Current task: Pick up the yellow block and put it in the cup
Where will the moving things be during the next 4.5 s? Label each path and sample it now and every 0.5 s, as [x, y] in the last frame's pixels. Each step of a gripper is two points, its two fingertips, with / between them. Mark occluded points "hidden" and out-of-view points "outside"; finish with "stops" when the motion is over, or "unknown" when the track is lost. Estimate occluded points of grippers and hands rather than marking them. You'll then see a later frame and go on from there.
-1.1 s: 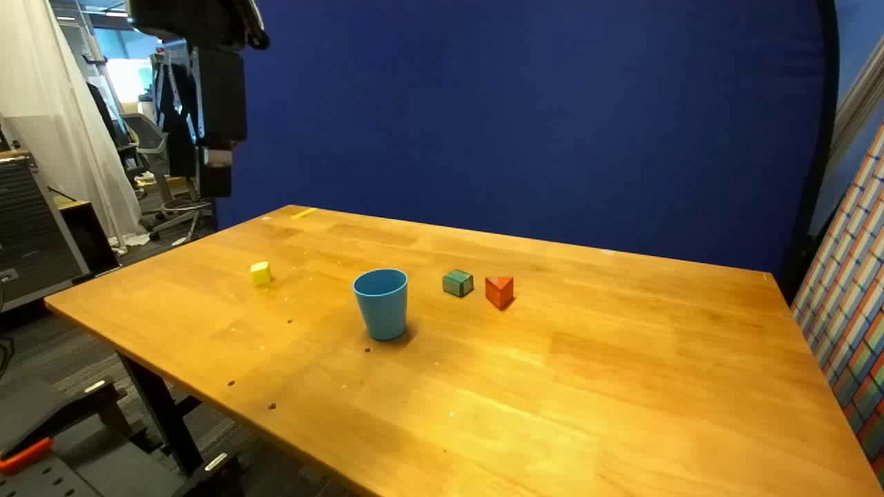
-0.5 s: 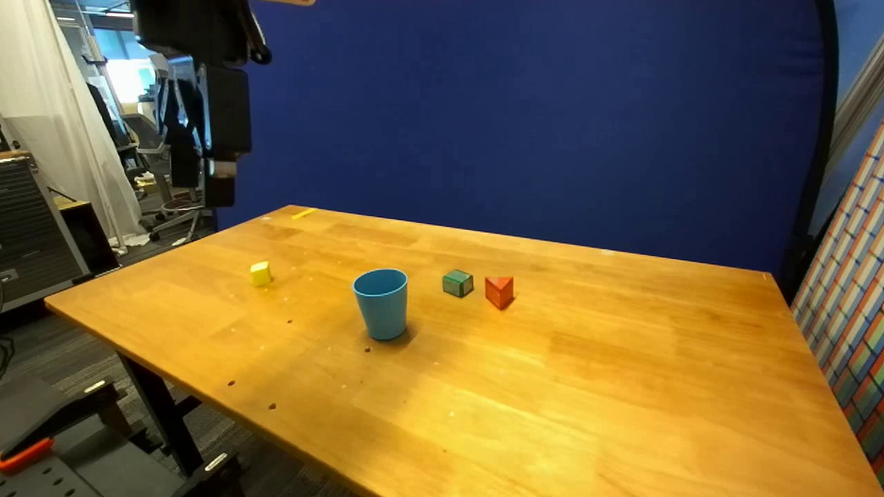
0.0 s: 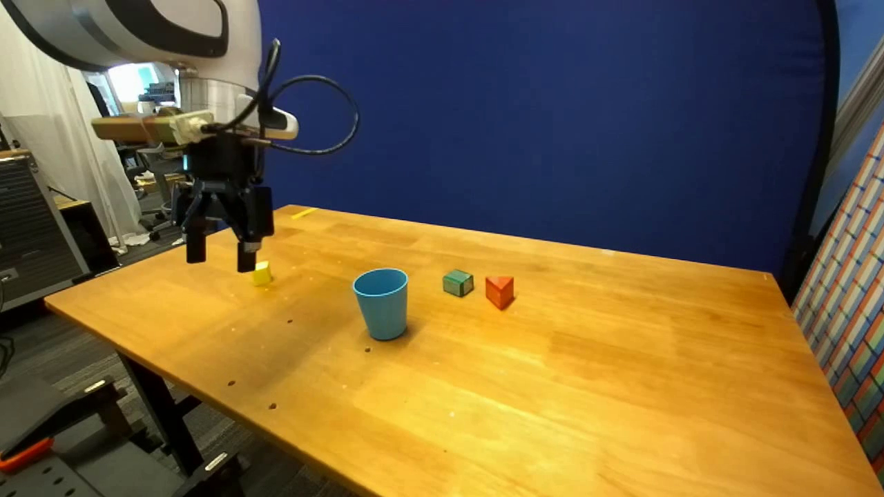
yellow block: [261, 273] [261, 273] [265, 269] [269, 264] [275, 262] [280, 261] [286, 260] [359, 248] [390, 249] [383, 254]
gripper: [247, 272]/[199, 264] [285, 288]/[240, 286] [307, 286]/[265, 285] [302, 278]/[261, 276] [281, 274]/[239, 272] [276, 273]/[245, 273] [298, 266]/[283, 268] [371, 257]/[357, 257] [410, 251]/[397, 250] [384, 281]/[372, 278]

